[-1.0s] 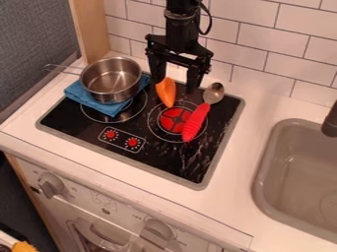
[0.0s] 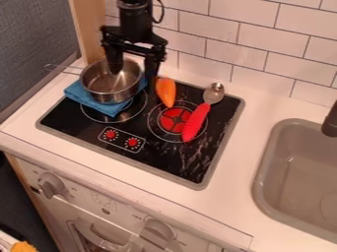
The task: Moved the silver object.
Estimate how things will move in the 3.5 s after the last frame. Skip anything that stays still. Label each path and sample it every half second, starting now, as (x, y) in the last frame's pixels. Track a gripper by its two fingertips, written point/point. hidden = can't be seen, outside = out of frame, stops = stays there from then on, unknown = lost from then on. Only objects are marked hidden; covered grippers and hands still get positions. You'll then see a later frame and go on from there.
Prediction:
silver pan with wire handle: (109, 79) (109, 79) (107, 80) (101, 82) (90, 78) (105, 125) (125, 147) (126, 145)
black robot gripper: (115, 74)/(149, 82) (115, 84)/(145, 91) (122, 92)/(137, 96) (123, 90)/(131, 94) (116, 86)/(123, 89) (131, 143)/(138, 147) (149, 174)/(154, 180) (149, 174)/(155, 179)

